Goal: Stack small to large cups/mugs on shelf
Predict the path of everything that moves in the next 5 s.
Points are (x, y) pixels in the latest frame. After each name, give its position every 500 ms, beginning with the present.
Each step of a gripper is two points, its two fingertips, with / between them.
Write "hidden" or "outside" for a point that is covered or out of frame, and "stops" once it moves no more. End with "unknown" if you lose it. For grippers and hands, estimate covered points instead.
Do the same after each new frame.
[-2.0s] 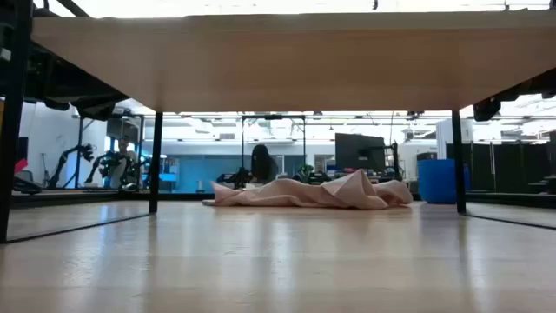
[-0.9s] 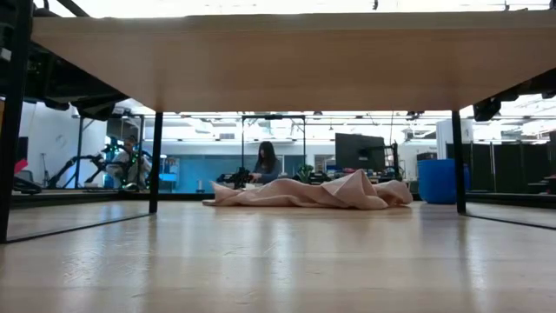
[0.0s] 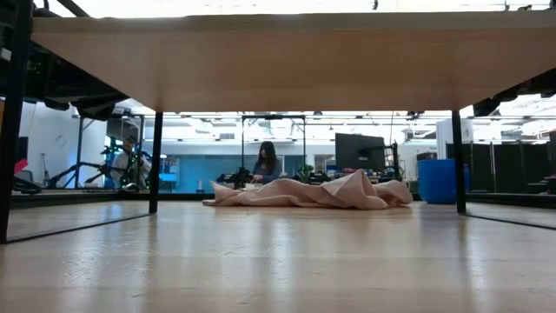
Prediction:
translucent orange cup: (2, 116) (2, 116) (2, 116) (2, 116) (2, 116) (2, 116) (2, 116) (2, 116) (2, 116) (2, 113) (6, 38)
left gripper: (161, 97)/(149, 89) (152, 68)/(130, 48) outside outside outside outside outside outside outside outside outside

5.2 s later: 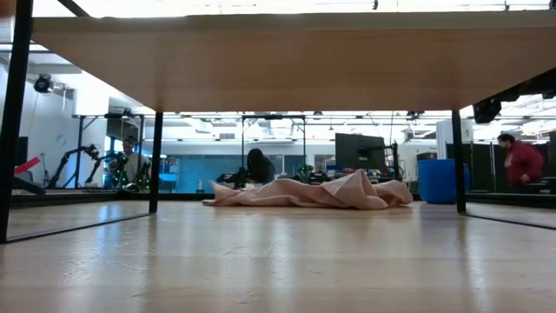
translucent orange cup: (8, 8) hidden (164, 8) (193, 7) (197, 8) stops

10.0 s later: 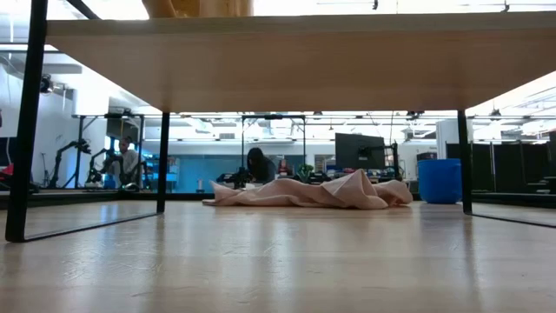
gray mug: hidden hidden hidden hidden hidden hidden hidden hidden (369, 6) (350, 7) (339, 7)

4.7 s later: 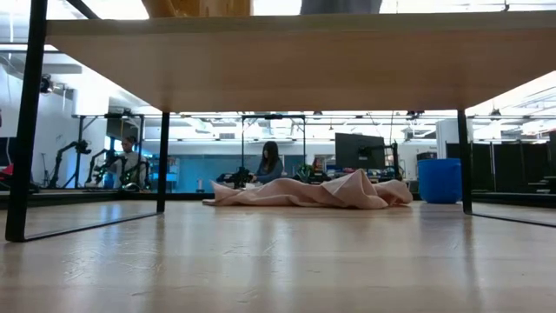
gray mug: (341, 7) (338, 7) (334, 7) stops

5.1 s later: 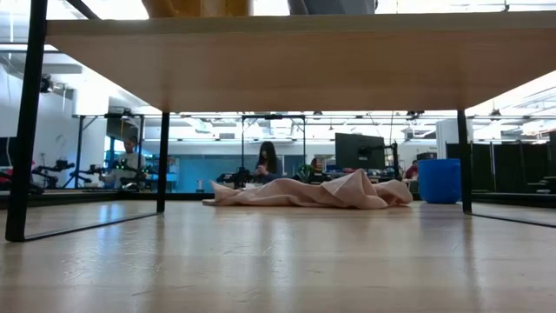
gray mug: (332, 7) (332, 7) (318, 7) stops

